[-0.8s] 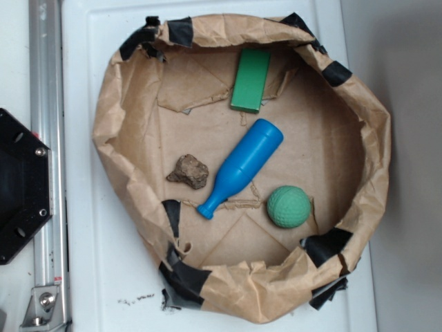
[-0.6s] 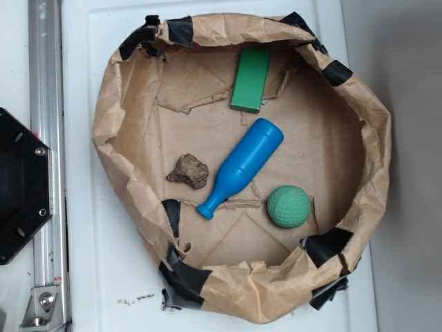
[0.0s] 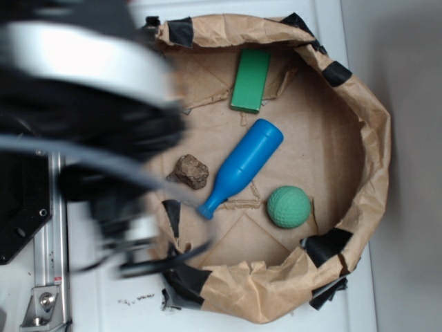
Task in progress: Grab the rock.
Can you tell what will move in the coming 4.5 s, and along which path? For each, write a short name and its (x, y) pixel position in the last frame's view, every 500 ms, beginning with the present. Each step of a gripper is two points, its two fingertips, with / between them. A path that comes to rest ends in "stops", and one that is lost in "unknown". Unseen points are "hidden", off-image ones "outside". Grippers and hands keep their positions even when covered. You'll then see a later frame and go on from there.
brown rock: (189, 172) (189, 172) hidden hidden hidden (206, 172) (206, 172) hidden hidden hidden
blue plastic bottle: (243, 165) (243, 166) (244, 167) (248, 169) (256, 172) hidden (241, 167) stops
green dimpled ball: (289, 207) (289, 207) (288, 207) (287, 207) (288, 207) (288, 207) (288, 207) (281, 211) (274, 214) (284, 209)
robot's right gripper: (111, 110)/(126, 203) (184, 108)/(203, 173) (173, 147)/(179, 206) (199, 168)/(200, 214) (234, 169)/(233, 201) (242, 142)/(244, 168) (193, 117)/(199, 172) (202, 150)/(210, 209) (206, 174)/(209, 221) (234, 143)/(239, 199)

